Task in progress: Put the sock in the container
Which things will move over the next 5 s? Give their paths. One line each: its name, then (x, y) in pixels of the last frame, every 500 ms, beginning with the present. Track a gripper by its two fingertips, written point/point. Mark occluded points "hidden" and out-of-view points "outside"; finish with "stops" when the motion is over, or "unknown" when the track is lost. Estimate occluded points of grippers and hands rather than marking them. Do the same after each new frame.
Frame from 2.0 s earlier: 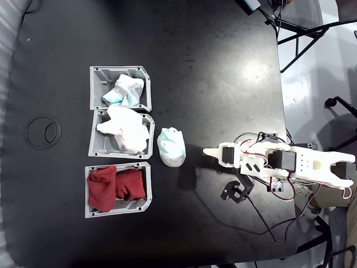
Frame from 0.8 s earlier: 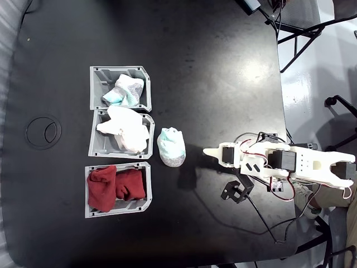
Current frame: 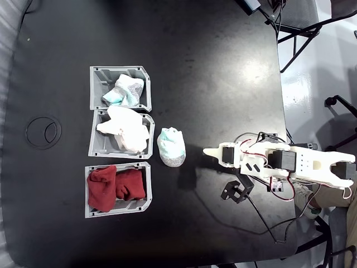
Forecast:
gripper: (200, 149)/(200, 149) (200, 149)/(200, 149) (201, 149)/(200, 149) (198, 146)/(197, 146) (176, 139)/(176, 139) (169, 139)/(169, 139) (176, 142)/(161, 145) (178, 145)/(159, 150) (172, 145)/(153, 149) (176, 146)/(165, 148) (176, 141)/(174, 141)

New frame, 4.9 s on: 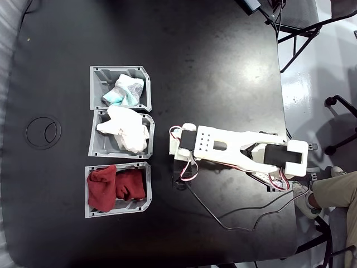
mint and grey sock: hidden hidden (144, 84) (120, 77) (120, 81) (119, 83) (116, 83) stops
gripper: (176, 144)/(175, 145) (163, 113)/(161, 113) (137, 77)/(135, 77) (112, 66)/(110, 65) (114, 71)/(113, 71) (119, 79)/(116, 78) (119, 77)/(104, 72) (118, 72)/(102, 67) (139, 107)/(135, 107) (140, 121)/(140, 121) (164, 148)/(164, 148)

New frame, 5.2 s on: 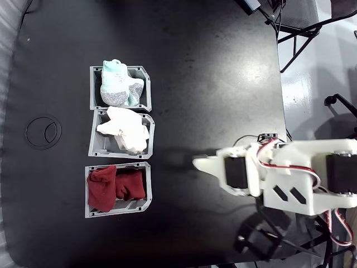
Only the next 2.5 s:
gripper: (186, 160)/(186, 160) (210, 166)/(210, 166) (211, 159)/(211, 159) (202, 150)/(202, 150) (198, 150)/(198, 150) (198, 150)/(198, 150)

